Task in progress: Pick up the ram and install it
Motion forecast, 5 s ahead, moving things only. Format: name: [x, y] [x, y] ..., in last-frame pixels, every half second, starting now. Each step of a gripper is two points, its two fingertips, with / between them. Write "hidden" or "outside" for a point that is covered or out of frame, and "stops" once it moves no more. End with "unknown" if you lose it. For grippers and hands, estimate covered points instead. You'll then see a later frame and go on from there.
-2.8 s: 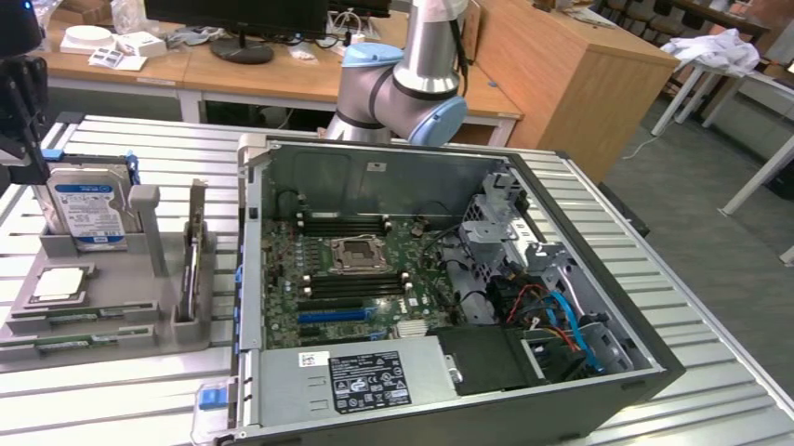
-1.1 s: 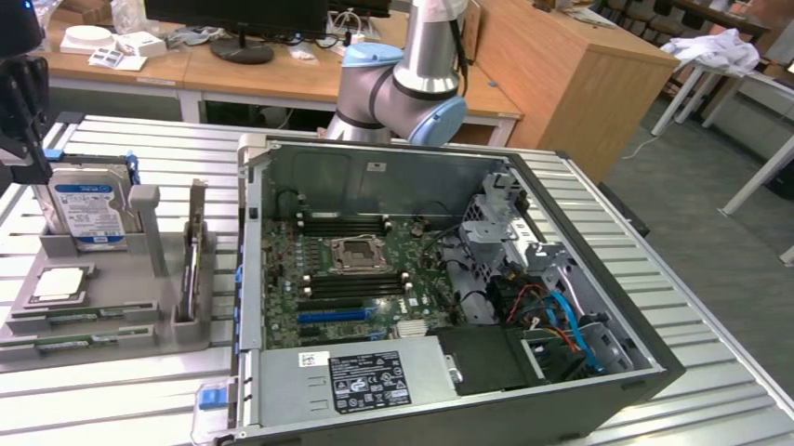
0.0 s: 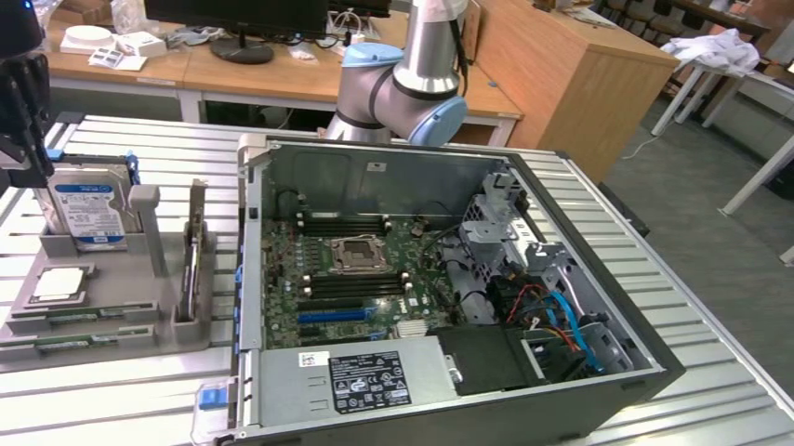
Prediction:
gripper: [43, 175]/[38, 184] [43, 175]/[38, 184] [43, 175]/[38, 184] [45, 172]/[37, 187] [45, 173]/[37, 188] [48, 179]/[40, 193] [50, 184]/[42, 198] [52, 188]/[44, 203] [55, 196]/[47, 211] [57, 203]/[50, 217] [59, 207]/[52, 222]

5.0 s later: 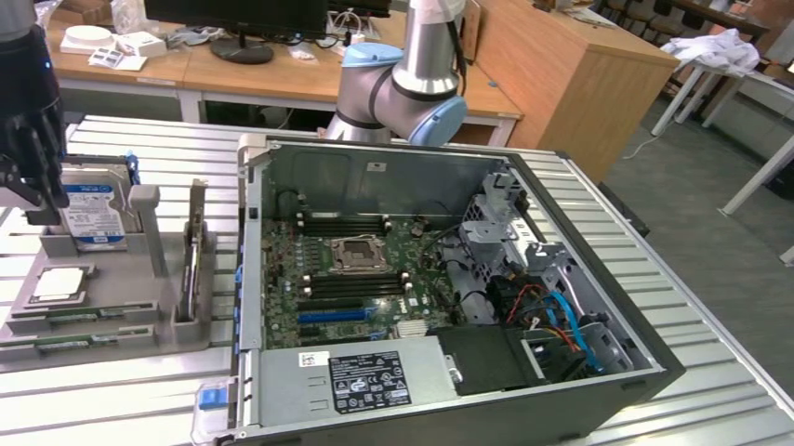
gripper: [59, 207]/[52, 222] [60, 212]/[54, 226] [62, 216]/[55, 230] [63, 220]/[57, 234] [65, 223]/[58, 238] [66, 227]/[60, 241] [67, 230]/[61, 245] [68, 233]/[62, 248] [69, 236]/[63, 250] stops

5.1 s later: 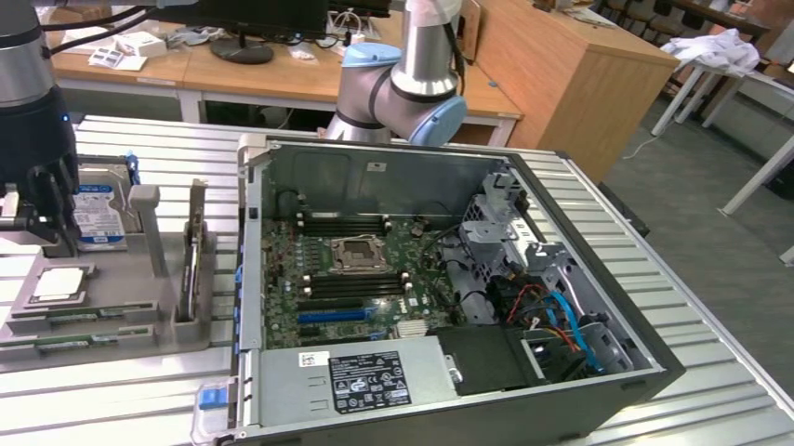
gripper: [71, 239]/[65, 254] [71, 239]/[65, 254] [70, 241]/[64, 256] [68, 244]/[62, 259] [66, 249]/[60, 264] [65, 252]/[58, 268] [64, 254]/[57, 270] [64, 256]/[57, 272] [63, 258]/[57, 274] [62, 261]/[55, 277] [61, 263]/[54, 280]

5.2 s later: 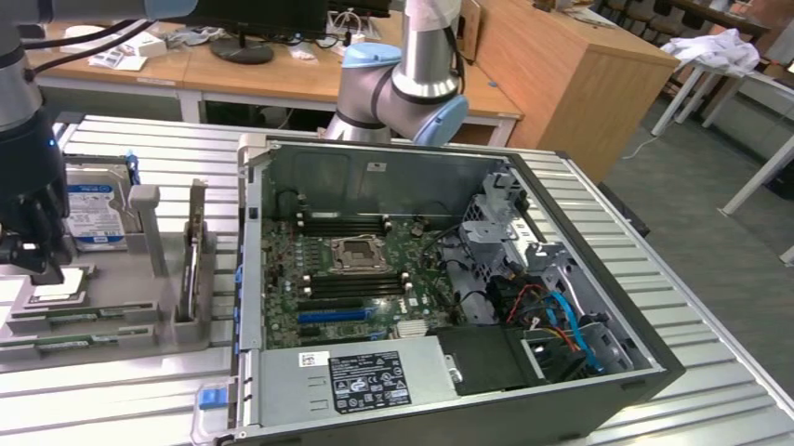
gripper: [61, 265]/[54, 281] [60, 268]/[53, 284] [58, 271]/[51, 288] [58, 271]/[51, 288] [58, 272]/[51, 289] [59, 275]/[52, 292] [60, 279]/[53, 295] [61, 282]/[54, 299] [62, 285]/[55, 302] [64, 289]/[57, 306] [65, 293]/[59, 310]

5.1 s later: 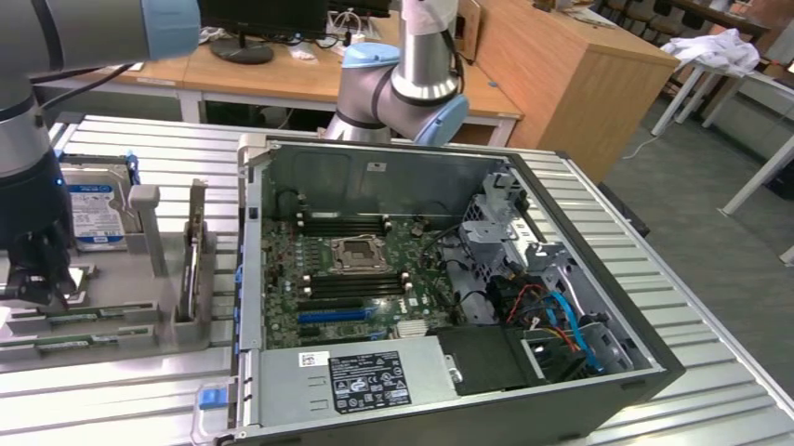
gripper: [65, 294]/[59, 310] [67, 296]/[60, 313] [68, 299]/[61, 316] [69, 302]/[63, 318] [70, 305]/[64, 321] [71, 306]/[65, 323] [71, 307]/[65, 323] [69, 310]/[63, 326] stops

